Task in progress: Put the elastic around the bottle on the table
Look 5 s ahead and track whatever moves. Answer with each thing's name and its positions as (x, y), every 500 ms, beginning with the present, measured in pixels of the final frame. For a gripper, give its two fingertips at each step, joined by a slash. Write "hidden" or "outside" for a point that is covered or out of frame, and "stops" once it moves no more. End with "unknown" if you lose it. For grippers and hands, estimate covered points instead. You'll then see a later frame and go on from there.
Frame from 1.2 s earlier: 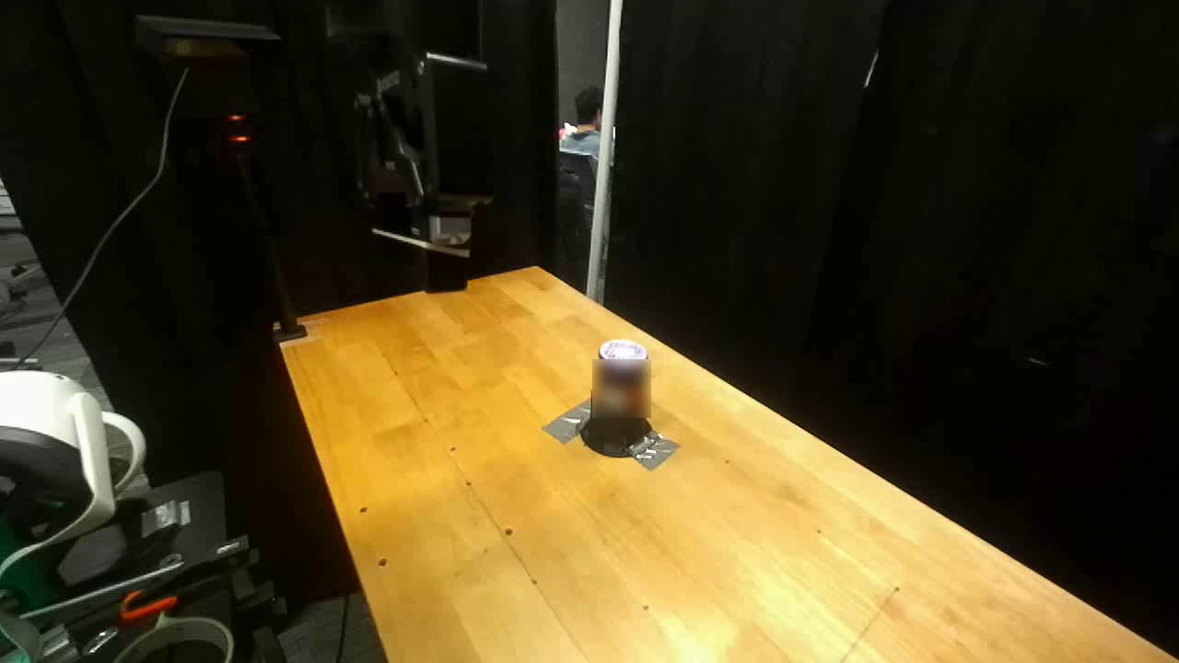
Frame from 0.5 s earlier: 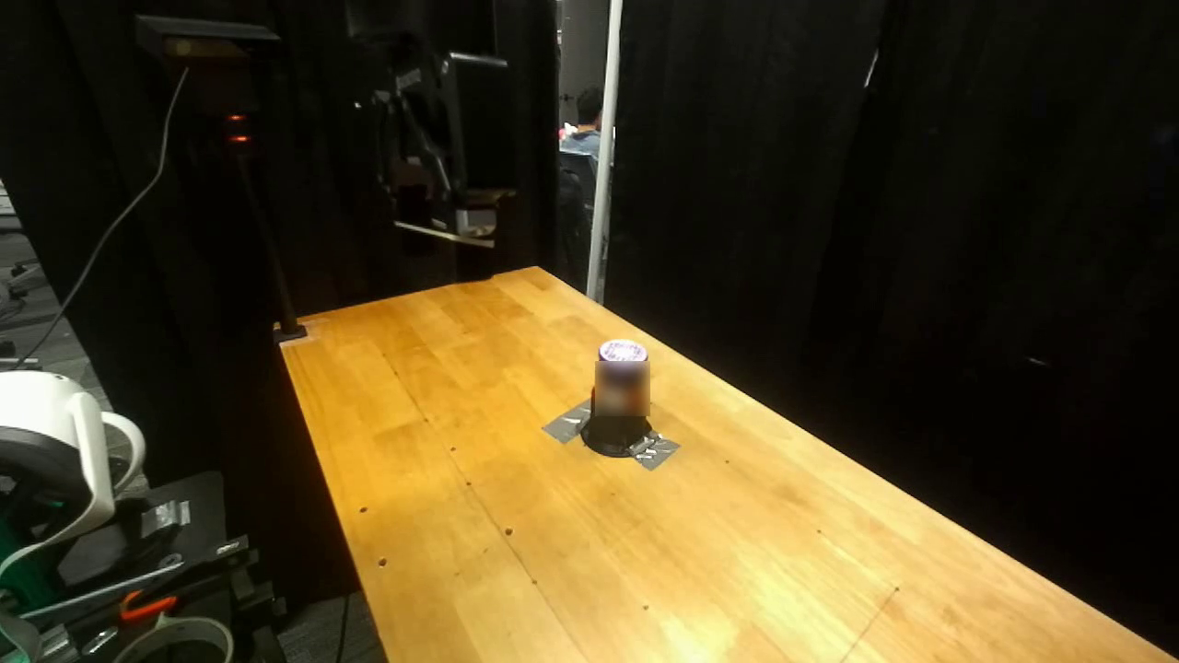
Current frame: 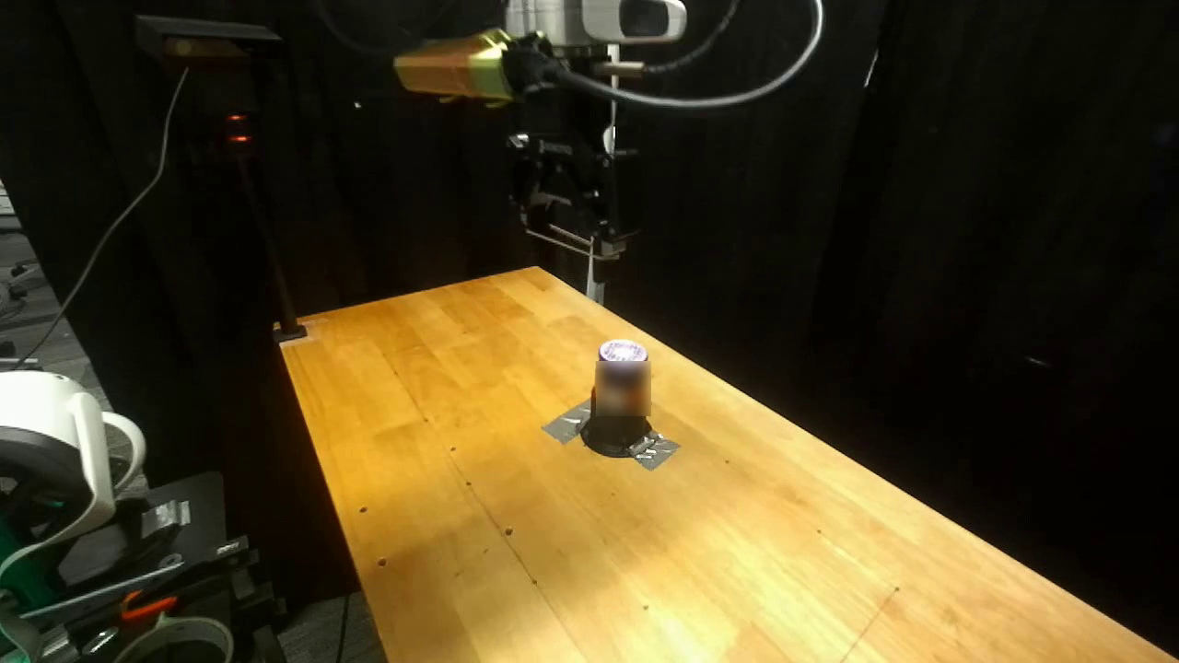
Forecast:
thin elastic band: (569, 241) (625, 286) (635, 308) (642, 329) (644, 346) (634, 354) (621, 359) (615, 364) (614, 374) stops
gripper: (606, 281)/(545, 254) (655, 318)/(600, 289) (670, 356)/(620, 325) (667, 364)/(620, 333) (666, 377)/(619, 345) (655, 379)/(608, 350) (640, 386)/(594, 357) (632, 392)/(586, 362) (621, 402)/(582, 374) (603, 406)/(589, 395) (599, 405)/(589, 397)

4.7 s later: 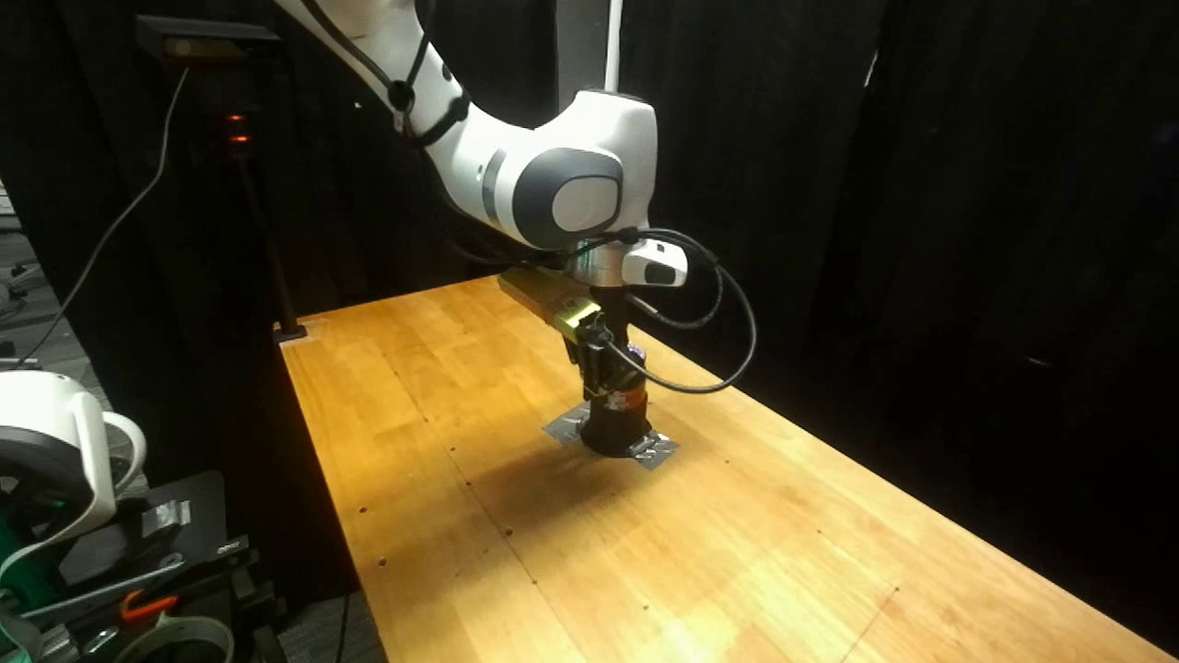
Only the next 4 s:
gripper: (599, 405)/(590, 398) (598, 406)/(588, 398) (588, 400)/(578, 393) (579, 393)/(568, 385) (574, 383)/(564, 376) (562, 372)/(552, 366) (565, 376)/(556, 371) (562, 398)/(553, 391) (519, 456)/(510, 447)

